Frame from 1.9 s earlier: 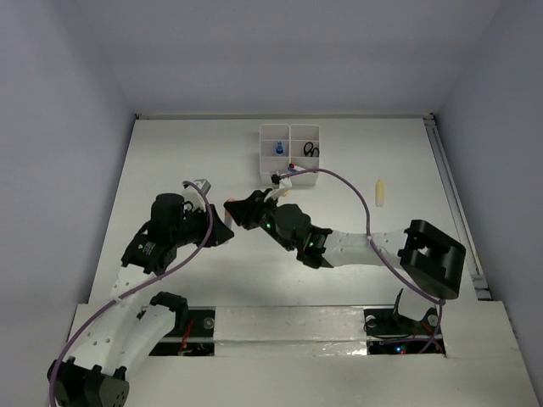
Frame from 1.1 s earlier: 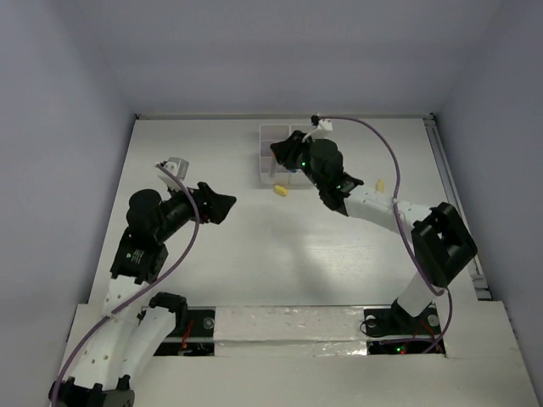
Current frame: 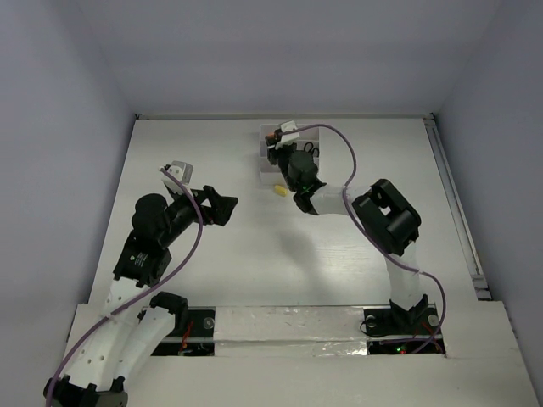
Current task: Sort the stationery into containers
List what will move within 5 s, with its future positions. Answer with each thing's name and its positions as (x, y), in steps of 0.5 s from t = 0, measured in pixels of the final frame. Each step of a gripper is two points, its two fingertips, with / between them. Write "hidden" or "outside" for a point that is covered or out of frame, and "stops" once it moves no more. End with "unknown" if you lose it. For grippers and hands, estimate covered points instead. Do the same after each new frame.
orange highlighter: (272, 149) (272, 160) (271, 169) stops
yellow highlighter: hidden hidden (379, 192) (379, 192) (379, 189) (343, 192) (270, 201) (239, 200) (234, 196) (230, 195) (225, 193)
robot's left gripper: (210, 191)/(236, 198) (209, 191)/(236, 198) (210, 191)/(236, 200) (212, 193)/(238, 204) (214, 194)/(240, 205) (224, 196)/(247, 207) (232, 200)/(249, 206) (235, 202)/(246, 205) (237, 202)/(239, 203) (235, 201)/(238, 201) (230, 199)/(232, 200)
robot's right gripper: (268, 135)/(274, 133) (265, 145)/(279, 139) (326, 139)/(331, 139) (372, 186)/(392, 193) (375, 186)/(383, 188) (339, 184)/(344, 185) (249, 191)/(254, 190) (233, 185)/(238, 184) (226, 188)/(230, 186) (235, 181)/(250, 175) (271, 199)/(294, 195)

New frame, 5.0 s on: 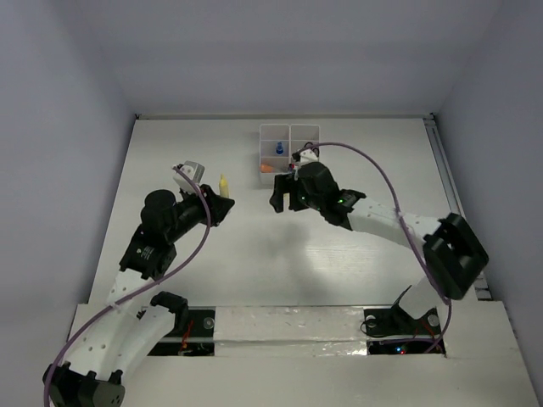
yellow highlighter cap: (281, 190) hidden hidden hidden hidden hidden hidden hidden hidden hidden (258, 169)
robot's right gripper: (271, 200)/(294, 195) (273, 201)/(293, 198) (274, 188)/(285, 187) (269, 213)/(279, 208) (268, 226)/(287, 216) (257, 243)/(276, 233) (256, 227)/(277, 220) (259, 218)/(278, 211) (262, 210)/(274, 207) (267, 207)/(272, 206) (256, 155)/(262, 154)

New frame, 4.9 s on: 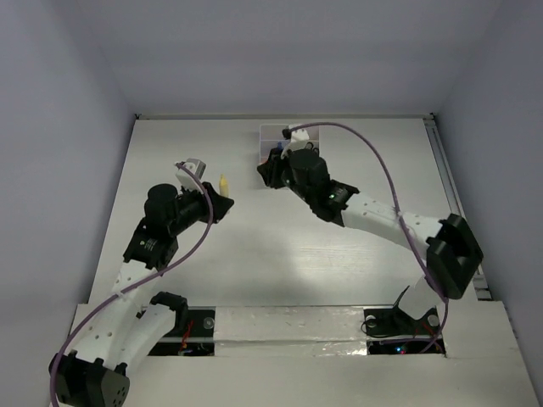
yellow highlighter: (225, 193) (227, 194) (227, 194) (225, 193) (223, 192) (221, 192) (224, 197) (229, 201) (234, 204) (239, 206) (242, 202)
yellow highlighter cap: (262, 170) (232, 163) (221, 162) (220, 164) (219, 166) (218, 174) (223, 179) (229, 183) (234, 186) (240, 187) (246, 185)
robot's left gripper: (229, 199)/(231, 199) (231, 200)/(234, 201) (232, 201)/(234, 201) (231, 199)/(234, 200) (228, 197)/(230, 198) (226, 199)/(228, 200) (227, 203)/(230, 203) (234, 208)/(236, 208) (239, 212)/(242, 212) (244, 209)/(247, 210) (246, 206)/(248, 207)
robot's right gripper: (259, 166)/(265, 165) (223, 155)/(228, 153) (215, 159)/(220, 156) (215, 158)/(220, 156) (214, 163)/(219, 161) (211, 173)/(216, 171) (215, 177)/(220, 175) (223, 183)/(228, 182) (230, 188)/(236, 187) (232, 189)/(237, 188) (241, 189)/(245, 187)

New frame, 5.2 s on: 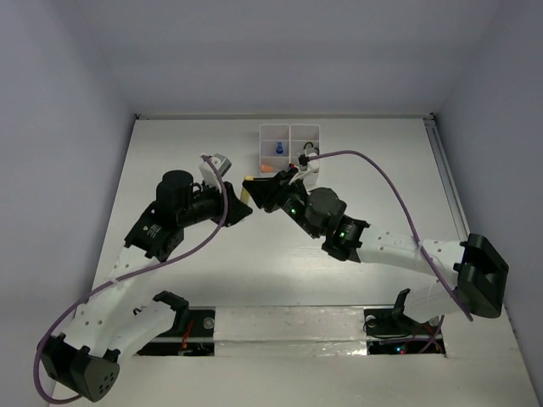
yellow highlighter: (243, 200) (243, 190) (228, 129) (250, 187) (256, 200) (258, 202) (274, 158) (276, 156) (275, 153) (275, 167) (275, 167)
yellow highlighter cap: (248, 184) (247, 174) (226, 109) (251, 169) (258, 181) (259, 183) (278, 142) (277, 145) (272, 143) (270, 164) (270, 164)
robot's left gripper: (247, 204)/(250, 206) (245, 195)/(248, 196) (235, 132)/(239, 133) (258, 194)/(260, 196) (265, 206)/(266, 208) (267, 208)/(268, 210) (243, 204)/(260, 224) (217, 192)/(243, 205) (207, 189)/(235, 200) (204, 188)/(232, 198) (197, 186)/(226, 194)
robot's right gripper: (241, 187)/(246, 186) (243, 197)/(247, 196) (259, 260)/(259, 260) (277, 224)/(285, 204) (259, 209)/(265, 185) (253, 195)/(253, 195) (270, 150)/(273, 148) (273, 151)/(276, 150) (271, 151)/(275, 149) (266, 152)/(287, 140) (315, 146)/(344, 140)

